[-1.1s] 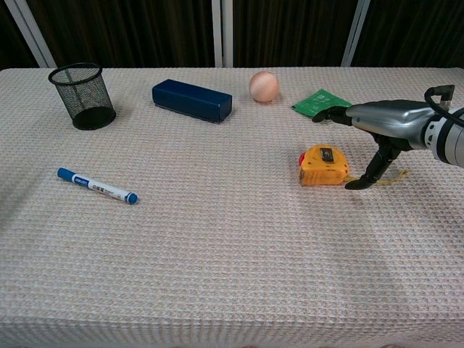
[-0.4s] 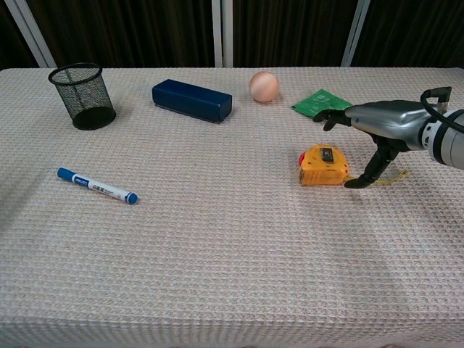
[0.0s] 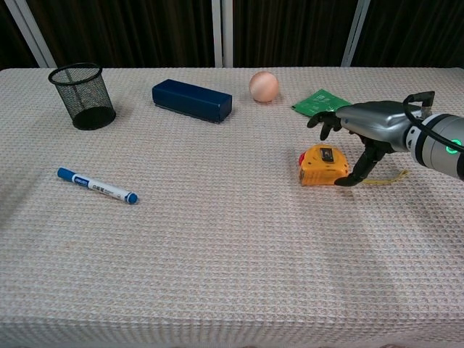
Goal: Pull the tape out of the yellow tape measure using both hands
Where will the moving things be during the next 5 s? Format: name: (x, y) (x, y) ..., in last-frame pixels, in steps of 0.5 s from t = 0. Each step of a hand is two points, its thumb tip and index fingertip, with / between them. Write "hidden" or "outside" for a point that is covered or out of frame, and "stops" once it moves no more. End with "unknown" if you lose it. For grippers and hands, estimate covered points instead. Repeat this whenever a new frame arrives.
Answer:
yellow tape measure: (323, 165) (323, 165) (323, 166) (308, 146) (285, 117) (226, 92) (190, 78) (195, 79) (201, 81) (203, 83) (202, 86)
right robot hand: (336, 182)/(308, 125) (330, 183)/(308, 139) (326, 183)/(309, 147) (310, 163)/(298, 126) (283, 134)/(280, 95) (221, 102)/(233, 72) (184, 86)/(200, 62) (188, 86)/(205, 63) (193, 87)/(210, 64) (196, 90)/(212, 67) (196, 93)/(211, 70)
left robot hand: outside outside outside outside outside (22, 80)/(11, 35) (119, 51)/(91, 0) (188, 54)/(163, 3) (202, 57)/(184, 12) (197, 55)/(185, 26) (192, 55)/(185, 42)

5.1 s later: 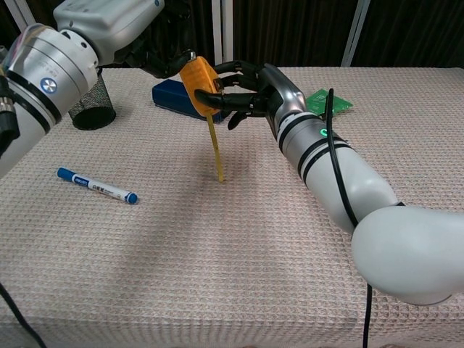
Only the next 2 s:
yellow tape measure: (202, 86) (203, 88) (211, 96) (220, 108) (228, 119)
right robot hand: (196, 94)/(211, 70) (197, 94)/(212, 71) (206, 104)/(219, 80) (217, 117)/(228, 91) (226, 129)/(236, 100)
left robot hand: (191, 55)/(186, 45) (183, 36)/(178, 29) outside outside outside

